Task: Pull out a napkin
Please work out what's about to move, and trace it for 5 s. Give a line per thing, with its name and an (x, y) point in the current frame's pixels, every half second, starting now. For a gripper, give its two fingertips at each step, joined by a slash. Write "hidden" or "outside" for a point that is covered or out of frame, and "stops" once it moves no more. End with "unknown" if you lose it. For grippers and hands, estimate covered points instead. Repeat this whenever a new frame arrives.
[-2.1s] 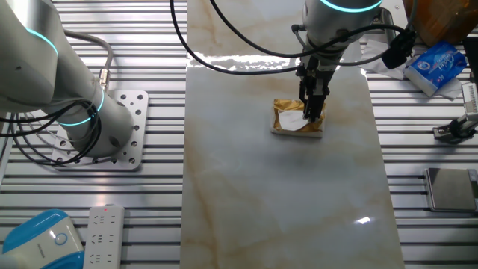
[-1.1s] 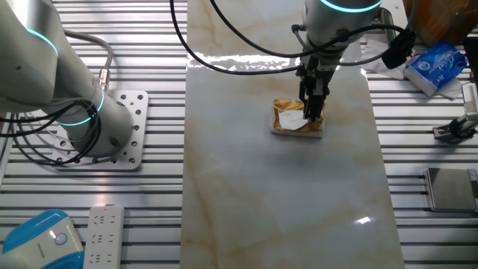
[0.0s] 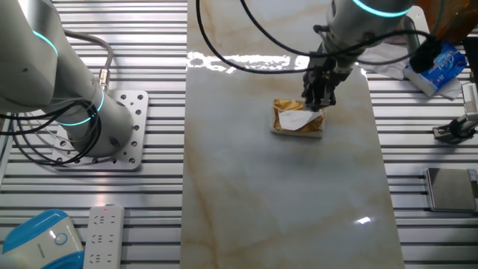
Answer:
gold napkin pack: (298, 118) (298, 118) (298, 118) (298, 118) (298, 118) (298, 118) (298, 118) (298, 118) (298, 119) (299, 124) (300, 129)
gripper: (307, 95)/(308, 108) (306, 103)/(306, 103) (307, 103)/(307, 103) (307, 110)/(307, 110) (306, 113)/(306, 113) (305, 111)/(308, 125) (304, 100)/(312, 132) (304, 102)/(311, 130) (305, 110)/(308, 123) (307, 114)/(307, 114) (307, 105)/(307, 105)

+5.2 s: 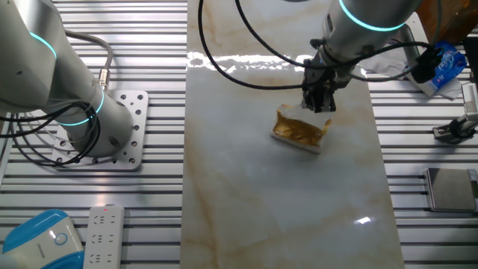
white napkin: (305, 115) (304, 112) (303, 109) (301, 109) (302, 111) (302, 114) (302, 120) (308, 110) (309, 122) (308, 142) (300, 176)
gripper: (307, 102)/(307, 102) (305, 94)/(305, 94) (305, 96)/(305, 96) (305, 92)/(305, 92) (305, 104)/(305, 104) (311, 92)/(311, 92) (312, 106)/(312, 106) (309, 90)/(309, 90) (320, 90)/(320, 90) (311, 119)/(311, 119) (309, 128)/(310, 129)

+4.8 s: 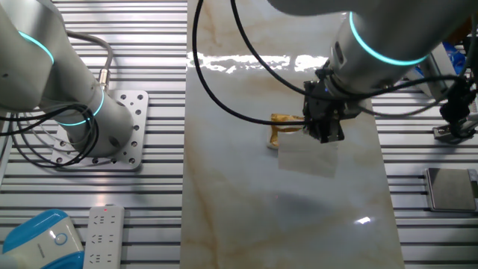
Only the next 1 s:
white napkin: (308, 153) (289, 211) (289, 211)
gripper: (309, 128)/(309, 128) (308, 123)/(311, 135) (307, 111)/(316, 146)

